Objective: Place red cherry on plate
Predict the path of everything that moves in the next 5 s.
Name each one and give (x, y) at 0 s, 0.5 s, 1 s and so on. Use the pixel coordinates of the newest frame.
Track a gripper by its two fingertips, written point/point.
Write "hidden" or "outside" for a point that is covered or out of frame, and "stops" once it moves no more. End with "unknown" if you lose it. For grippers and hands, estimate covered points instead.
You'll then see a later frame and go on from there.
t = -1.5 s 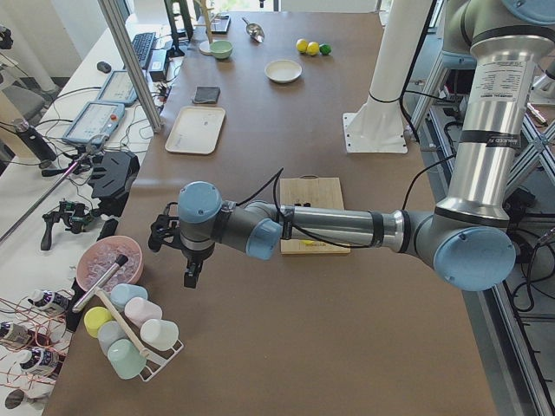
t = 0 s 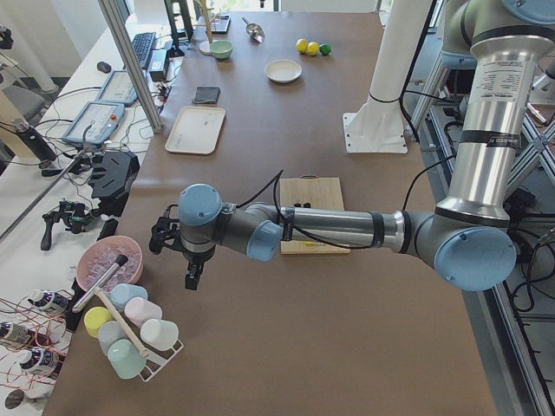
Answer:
robot's right gripper: (263, 11)/(264, 4) (263, 11)/(264, 4) (263, 10)/(264, 4) (260, 12)/(261, 5) (259, 29)/(259, 23) (262, 56)/(260, 50) (272, 68)/(271, 62) (281, 64)/(279, 59) (282, 64)/(281, 58) (282, 67)/(282, 62) (282, 68)/(282, 64)

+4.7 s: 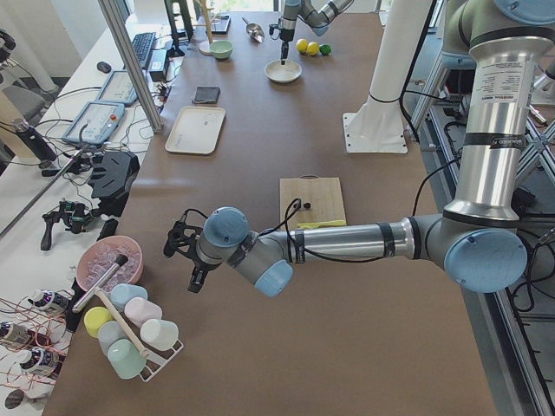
cream round plate: (283, 71) (283, 72) (282, 72) (279, 69) (272, 88) (267, 105) (269, 115) (271, 125) (272, 132) stops
robot's left gripper: (193, 284)/(205, 255) (194, 285)/(205, 256) (194, 284)/(205, 255) (192, 281)/(203, 253) (190, 280)/(202, 251) (190, 281)/(202, 253) (191, 283)/(203, 254) (192, 283)/(204, 254) (191, 272)/(202, 244) (218, 233)/(224, 208) (251, 204)/(253, 182)
robot's right gripper: (282, 67)/(282, 63) (282, 68)/(282, 64) (282, 67)/(282, 67) (279, 63)/(279, 63) (266, 71)/(266, 71) (269, 102)/(269, 102) (272, 116)/(272, 116) (271, 118)/(271, 117) (268, 113)/(269, 107) (259, 86)/(261, 81) (254, 71)/(255, 66)

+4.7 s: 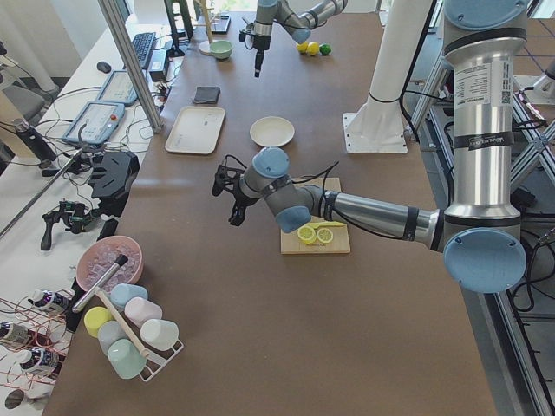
dark red cherry pair: hidden hidden (302, 205) (302, 205) (302, 205) (302, 205) (300, 205) (295, 202) (280, 180) (274, 143) (271, 122)
robot's left gripper: (231, 221)/(236, 197) (261, 198)/(262, 177) (281, 201)/(281, 184) (290, 211)/(290, 194) (296, 215)/(296, 198) (298, 213)/(298, 199) (297, 210)/(297, 206) (292, 204)/(292, 202) (276, 179)/(276, 177) (263, 134)/(263, 132) (271, 122)/(271, 120)
robot's right gripper: (256, 80)/(258, 74) (254, 69)/(255, 64) stops

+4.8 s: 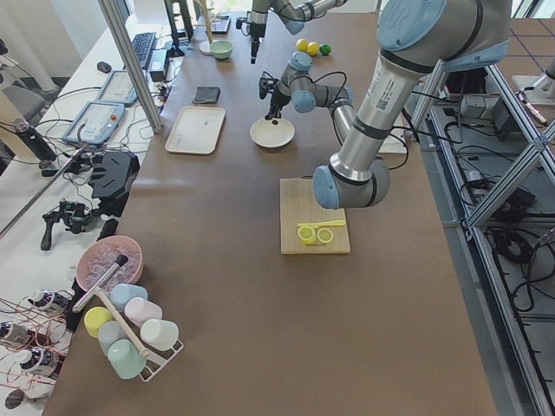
dark red cherry pair: (271, 120) (272, 125) (273, 130) hidden hidden hidden hidden (274, 133) stops
robot's left gripper: (269, 121)/(269, 119) (272, 130)/(271, 129) (272, 134)/(272, 130) (263, 130)/(263, 114) (217, 148)/(221, 133) (189, 181)/(195, 165) (182, 227)/(188, 205) (177, 273)/(186, 244) (179, 280)/(187, 249) (179, 281)/(189, 250) (189, 285)/(198, 254)
robot's right gripper: (253, 66)/(254, 60) (253, 66)/(254, 60) (252, 66)/(254, 59) (252, 66)/(253, 59) (250, 63)/(251, 56) (249, 49)/(249, 41) (252, 28)/(250, 21) (256, 16)/(254, 8) (256, 13)/(255, 6) (255, 8)/(255, 1) (261, 8)/(260, 1)

